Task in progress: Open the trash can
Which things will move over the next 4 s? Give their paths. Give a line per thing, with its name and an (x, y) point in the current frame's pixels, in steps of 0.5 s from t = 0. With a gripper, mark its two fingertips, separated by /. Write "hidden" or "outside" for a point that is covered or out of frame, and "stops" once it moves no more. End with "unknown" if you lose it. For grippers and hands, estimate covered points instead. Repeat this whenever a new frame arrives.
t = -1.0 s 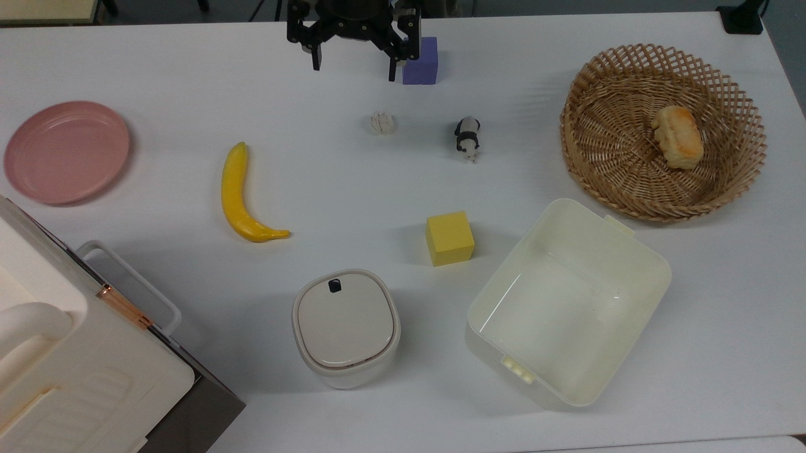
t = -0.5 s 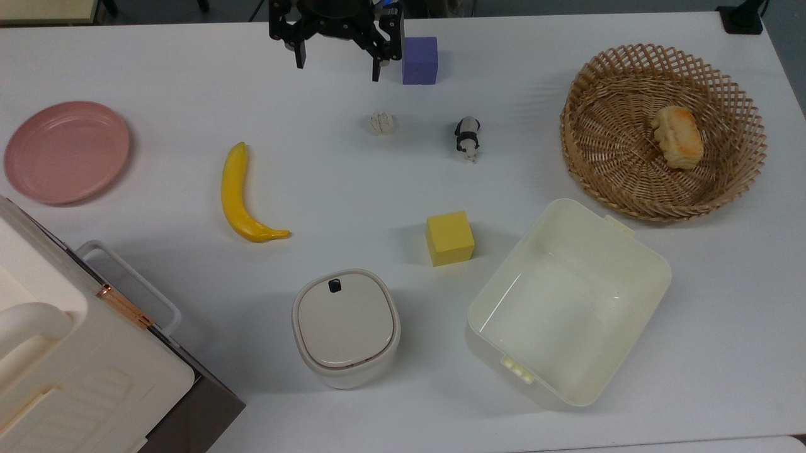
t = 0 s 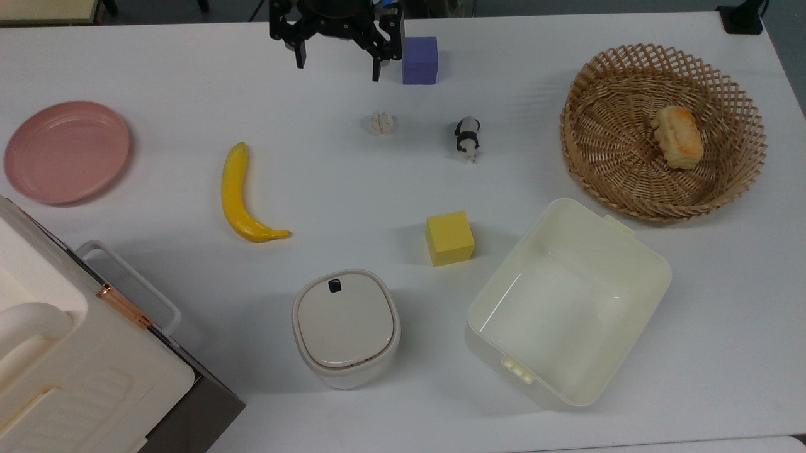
gripper: (306, 65)/(373, 77) (314, 76)/(380, 87) (334, 84)/(376, 90) (368, 121)/(369, 121) (365, 218)/(365, 218) (350, 293)/(351, 293) (338, 303)/(338, 303) (337, 298)/(338, 298) (332, 284)/(332, 284)

